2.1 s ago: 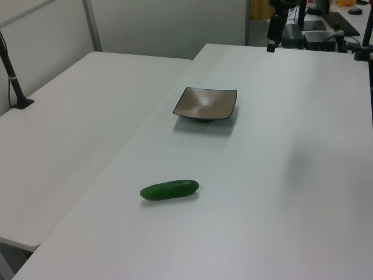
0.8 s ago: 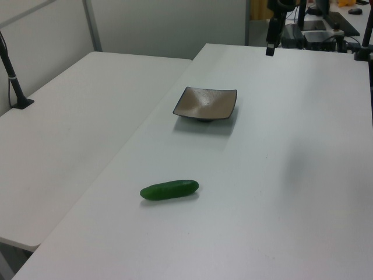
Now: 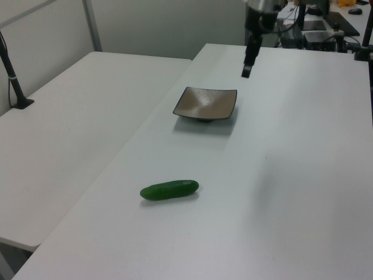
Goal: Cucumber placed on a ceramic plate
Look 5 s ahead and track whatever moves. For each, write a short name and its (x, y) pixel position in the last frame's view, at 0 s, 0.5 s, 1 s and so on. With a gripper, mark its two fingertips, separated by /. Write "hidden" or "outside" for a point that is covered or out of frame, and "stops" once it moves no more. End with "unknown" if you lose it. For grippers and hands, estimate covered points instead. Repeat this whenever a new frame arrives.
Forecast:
green cucumber: (170, 190) (170, 190) (170, 190) (170, 190) (170, 190) (169, 191) (169, 192) (167, 187) (172, 153) (206, 107) (247, 81)
gripper: (247, 66)/(244, 78) (211, 87)/(208, 100) (191, 115)/(187, 130) (179, 149)/(175, 167) (173, 167)/(169, 187) (174, 179)/(170, 200) (172, 185)/(170, 200) (170, 189)/(169, 199) (172, 154)/(169, 162) (208, 108)/(204, 114) (252, 82)/(250, 88)

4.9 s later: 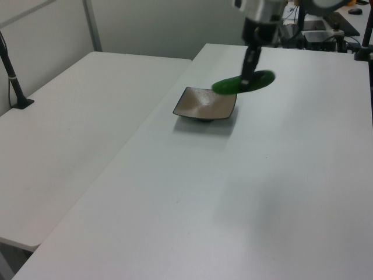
green cucumber: (244, 82) (268, 69) (257, 64) (230, 75) (217, 91) (212, 101) stops
gripper: (248, 84)/(245, 90) (274, 72)/(274, 77) (258, 63)/(257, 67) (231, 77)/(228, 82) (219, 93)/(216, 98) (215, 100)/(211, 107) (213, 86)/(207, 97) (228, 62)/(223, 72) (267, 40)/(259, 47) (298, 33)/(286, 41) (301, 35)/(290, 43)

